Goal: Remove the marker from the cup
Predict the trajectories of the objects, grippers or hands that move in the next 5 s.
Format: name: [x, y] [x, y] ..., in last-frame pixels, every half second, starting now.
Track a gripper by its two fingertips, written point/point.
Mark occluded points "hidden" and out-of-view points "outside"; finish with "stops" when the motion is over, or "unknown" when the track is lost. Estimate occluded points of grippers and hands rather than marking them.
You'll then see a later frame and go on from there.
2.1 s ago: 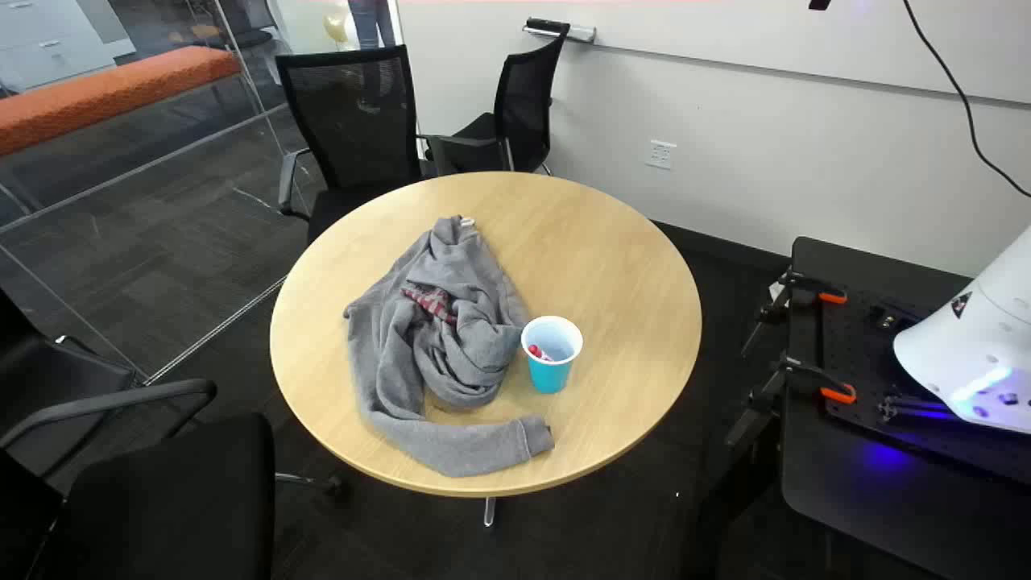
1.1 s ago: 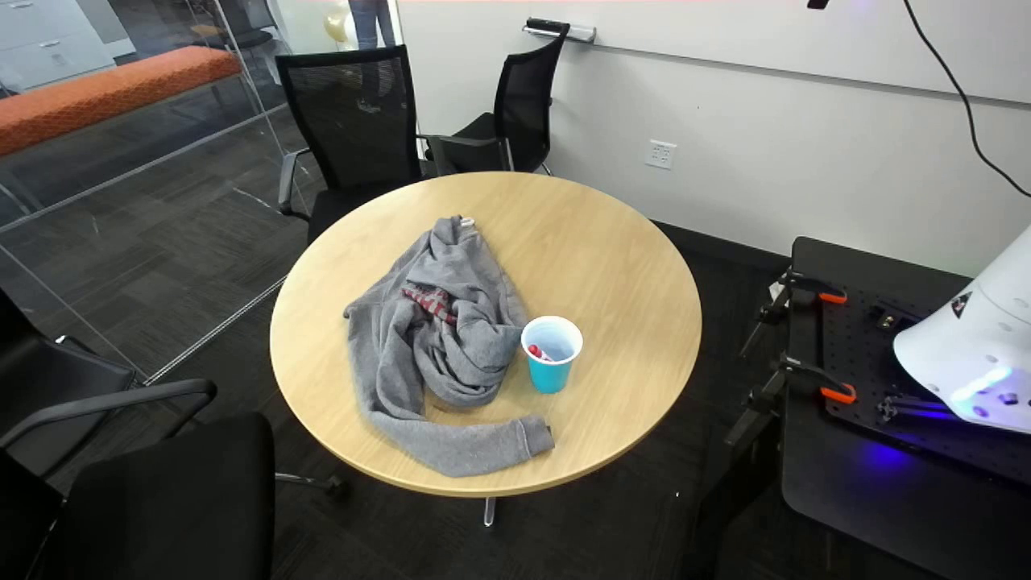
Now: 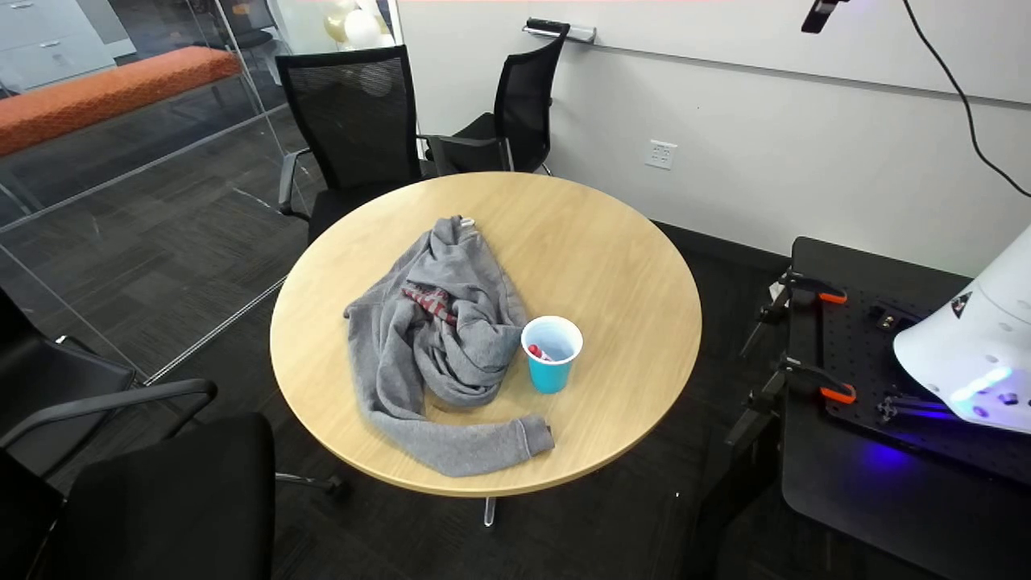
gripper: outside/[809, 27] [734, 23]/[736, 58] [675, 70]/[670, 103] [627, 113]/[628, 142] [595, 133]/[615, 159] [570, 151]/[609, 171] [571, 173]/[621, 188] [567, 176]/[618, 191] [547, 201]/[594, 224] [547, 239]/[593, 266] [555, 279]/[601, 303]

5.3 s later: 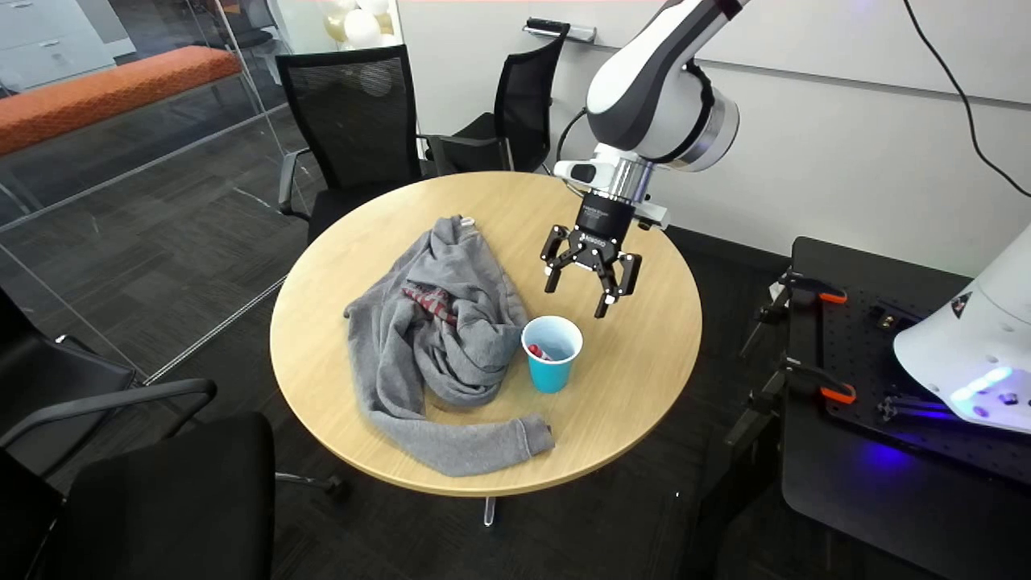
gripper: [552, 292]/[598, 315] [550, 295]/[596, 318] [550, 296]/[596, 319] [556, 310]/[589, 328] [555, 314]/[583, 336] [555, 325]/[580, 346] [552, 329]/[575, 349] [545, 330]/[566, 349] [540, 333]/[559, 350] [534, 339]/[548, 353] [529, 345]/[536, 352]

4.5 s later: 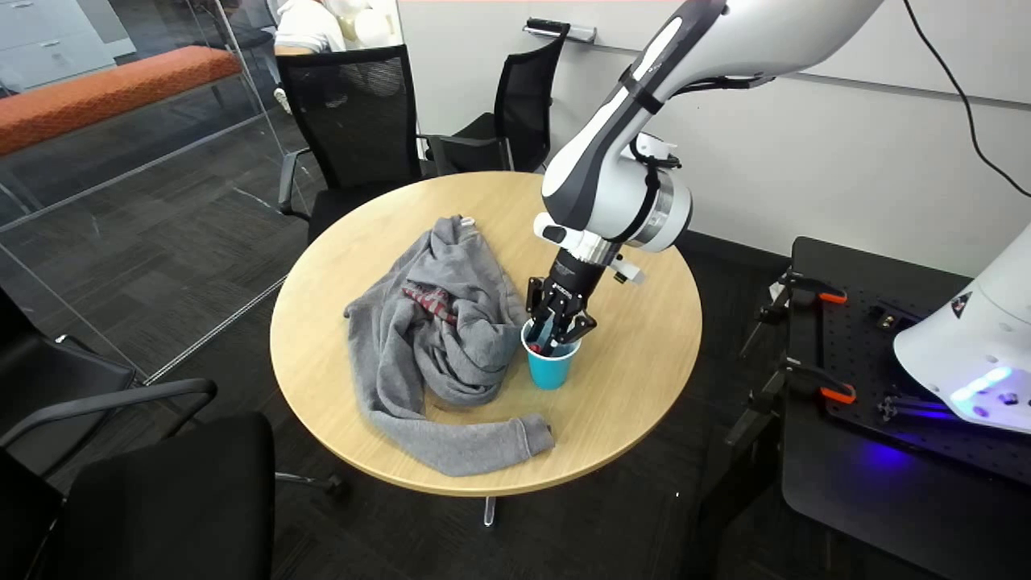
red marker: [543, 358] [538, 355] [535, 347] [532, 340] [536, 315] [552, 282] [579, 265] [598, 256] [614, 251] [617, 233] [606, 228]
gripper: [533, 340]/[547, 353] [529, 345]/[536, 352] [526, 345]/[533, 352] [524, 333]/[530, 341] [530, 306]/[535, 315] [547, 271]/[553, 281] [576, 254]/[582, 263] [588, 243]/[594, 251] [608, 238]/[615, 243] [601, 218]/[607, 222] [591, 208]/[594, 213]

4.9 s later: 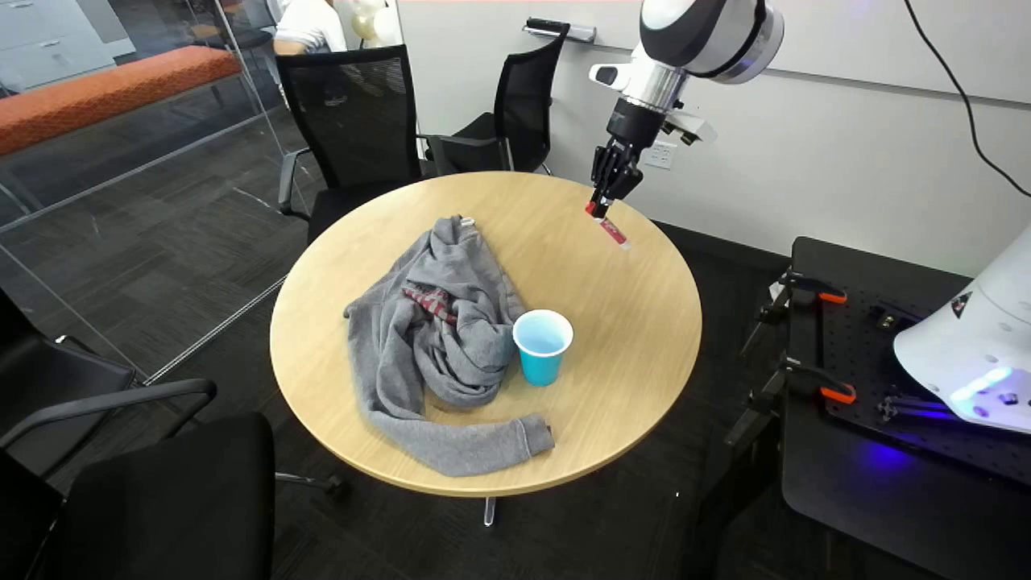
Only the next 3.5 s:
red marker: [607, 227] [601, 235] [590, 246] [583, 256] [578, 269] [573, 283] [571, 289] [567, 294]
gripper: [594, 211]/[598, 216] [584, 217]/[583, 223] [575, 227]/[572, 233] [565, 238]/[562, 244] [561, 253]/[557, 258] [557, 268]/[554, 274] [555, 274]/[552, 280] [556, 269]/[545, 284]

